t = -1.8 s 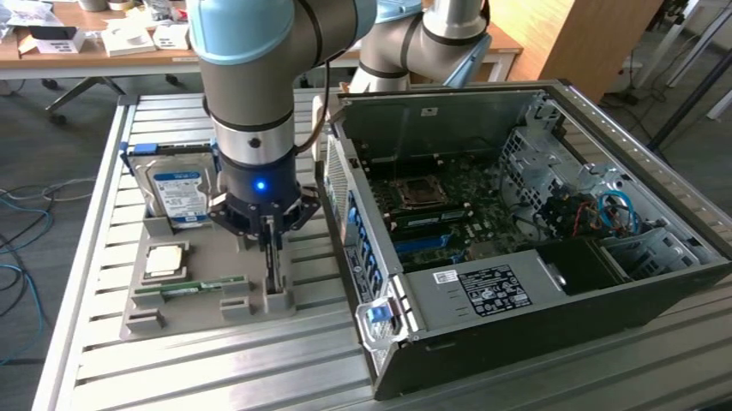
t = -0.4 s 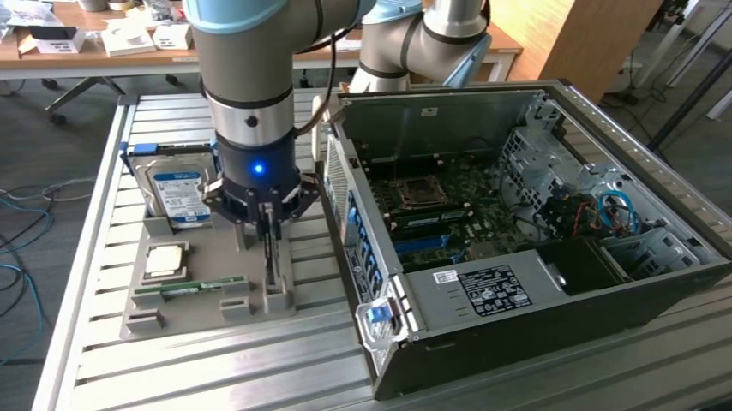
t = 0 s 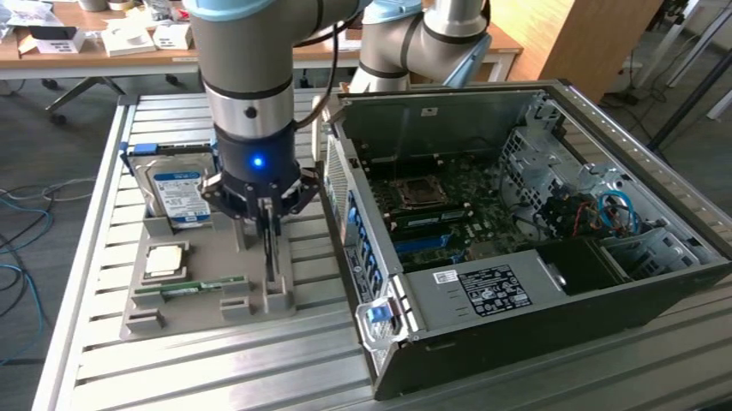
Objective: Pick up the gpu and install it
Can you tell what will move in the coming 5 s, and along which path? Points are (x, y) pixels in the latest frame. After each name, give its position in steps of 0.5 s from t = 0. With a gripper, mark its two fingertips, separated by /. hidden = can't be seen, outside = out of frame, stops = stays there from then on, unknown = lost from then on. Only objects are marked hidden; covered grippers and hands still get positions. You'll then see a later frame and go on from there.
graphics card: (269, 227) (268, 220) (267, 213) (265, 207) (265, 198) (265, 188) (264, 179) (263, 168) (262, 157) (261, 147) (260, 137)
gripper: (275, 231)/(262, 232) (274, 226)/(261, 227) (274, 219)/(260, 220) (273, 212)/(259, 213) (273, 204)/(258, 205) (272, 195)/(257, 196) (271, 186)/(256, 187) (270, 177)/(255, 178) (269, 167)/(254, 168) (268, 156)/(252, 157) (267, 145)/(251, 146)

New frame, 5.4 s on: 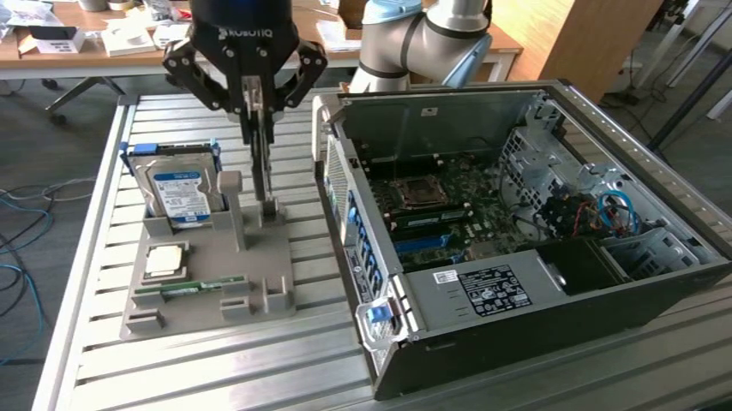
graphics card: (258, 129) (258, 124) (257, 118) (257, 114) (259, 114) (262, 113) (264, 113) (274, 113) (283, 112) (293, 112) (303, 111)
gripper: (267, 138)/(250, 138) (266, 129)/(249, 130) (265, 123)/(248, 124) (265, 123)/(248, 124) (265, 123)/(248, 124) (265, 123)/(248, 123) (273, 122)/(255, 123) (280, 122)/(263, 122) (289, 121)/(272, 122) (299, 120)/(283, 121) (309, 120)/(292, 120)

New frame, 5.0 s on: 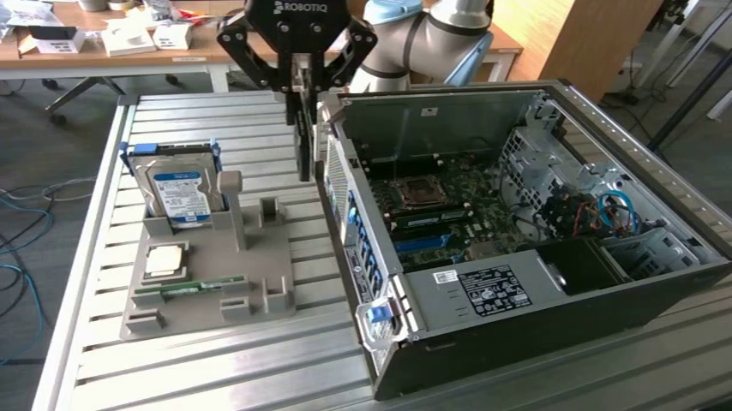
graphics card: (303, 111) (314, 110) (324, 110) (334, 110) (345, 110) (355, 110) (365, 111) (373, 110) (381, 110) (389, 110) (397, 110)
gripper: (309, 120)/(292, 120) (318, 119)/(302, 119) (328, 118)/(312, 119) (337, 117)/(321, 118) (347, 117)/(331, 117) (357, 116)/(341, 116) (366, 115)/(351, 116) (376, 115)/(361, 115) (384, 114)/(369, 114) (393, 113)/(378, 114) (400, 113)/(386, 113)

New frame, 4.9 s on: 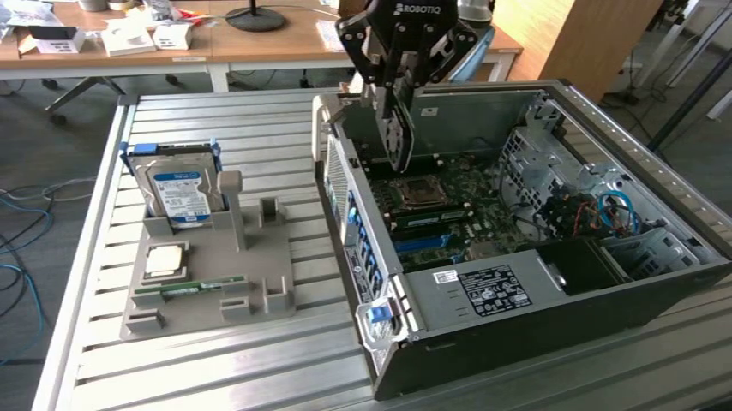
graphics card: (396, 110) (403, 110) (411, 110) (419, 110) (427, 110) (435, 111) (443, 111) (450, 110) (457, 110) (464, 110) (472, 110)
gripper: (399, 113)/(384, 113) (406, 112)/(392, 113) (414, 112)/(400, 112) (423, 111)/(409, 111) (432, 110)/(418, 111) (441, 110)/(427, 110) (449, 109)/(436, 109) (457, 108)/(444, 109) (464, 108)/(451, 108) (471, 107)/(458, 108) (478, 107)/(465, 107)

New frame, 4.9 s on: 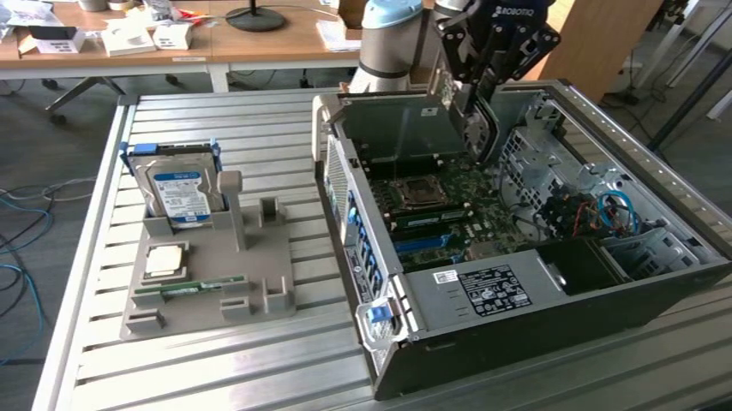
graphics card: (470, 110) (477, 109) (482, 107) (487, 106) (489, 105) (489, 105) (492, 104) (498, 103) stops
gripper: (476, 107)/(463, 107) (483, 107)/(470, 107) (490, 106)/(477, 106) (496, 105)/(484, 106) (499, 105)/(486, 106) (499, 105)/(486, 106) (501, 105)/(489, 105) (508, 104)/(495, 105) stops

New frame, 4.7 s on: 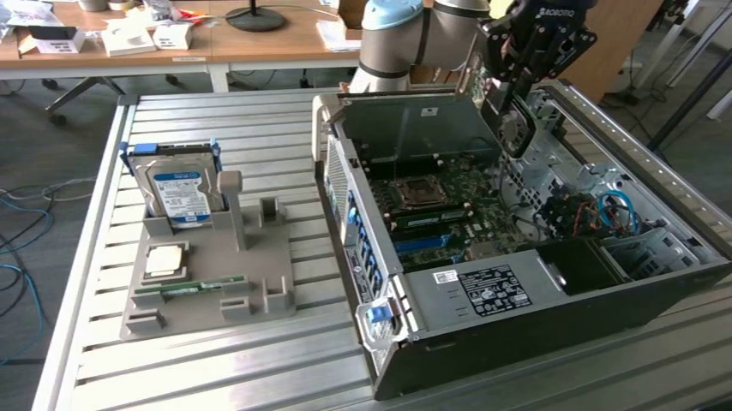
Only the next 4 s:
gripper: (511, 104)/(498, 105) (511, 104)/(499, 105) (510, 106)/(499, 107) (508, 112)/(496, 113) (507, 114)/(495, 115) (512, 114)/(500, 115) (520, 114)/(508, 114) stops

